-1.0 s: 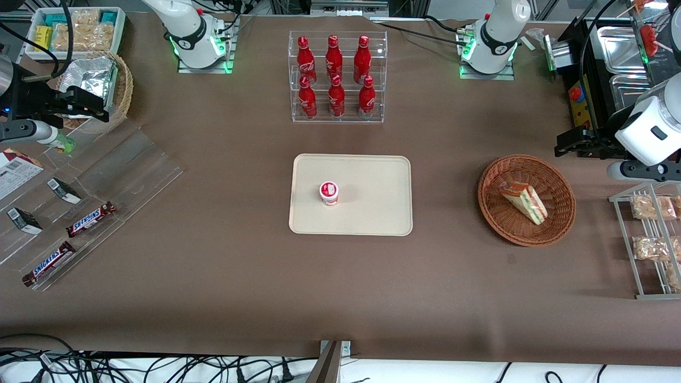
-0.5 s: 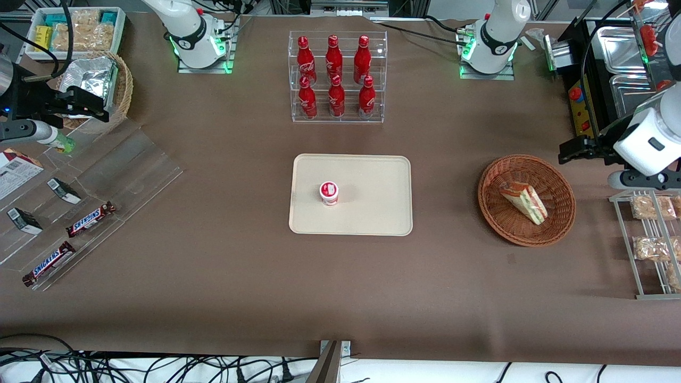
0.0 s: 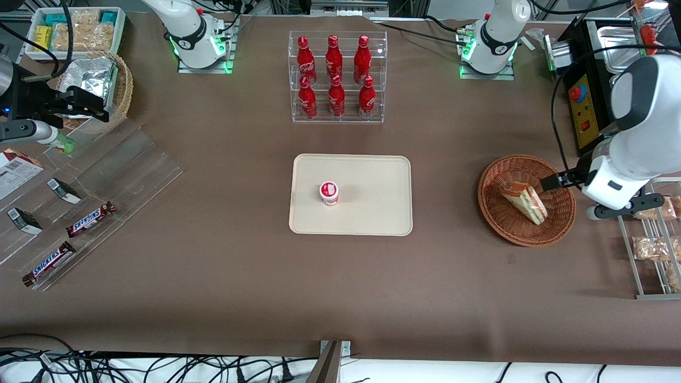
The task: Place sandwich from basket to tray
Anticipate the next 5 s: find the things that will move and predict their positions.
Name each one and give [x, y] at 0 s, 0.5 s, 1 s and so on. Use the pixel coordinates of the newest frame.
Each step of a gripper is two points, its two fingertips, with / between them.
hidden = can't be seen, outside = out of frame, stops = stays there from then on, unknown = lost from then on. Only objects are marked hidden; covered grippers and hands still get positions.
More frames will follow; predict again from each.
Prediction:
triangular sandwich: [525, 202] [525, 202] [525, 202] [525, 202] [526, 203] [532, 203] [539, 197] [534, 187] [468, 182] [412, 178] [382, 185]
gripper: [545, 187]/[582, 178] [528, 201]/[557, 187] [520, 204]/[545, 188] [516, 203]/[539, 187] [516, 201]/[530, 192] [526, 200]/[534, 196] [536, 192]/[542, 190] [536, 180]/[543, 178] [465, 165]/[472, 166] [404, 158]/[411, 160] [378, 172]/[384, 173]

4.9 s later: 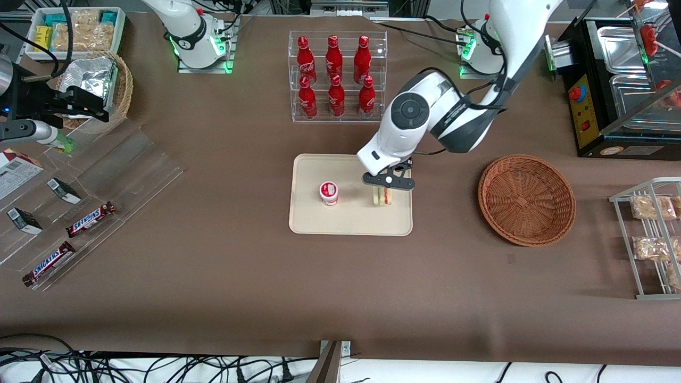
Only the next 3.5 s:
gripper: [380, 170]/[386, 171] [377, 179]/[383, 180] [375, 179]/[381, 180] [372, 181]/[383, 183] [368, 180]/[397, 182] [403, 183]/[437, 179] [446, 185]/[483, 174] [492, 167]/[533, 158]

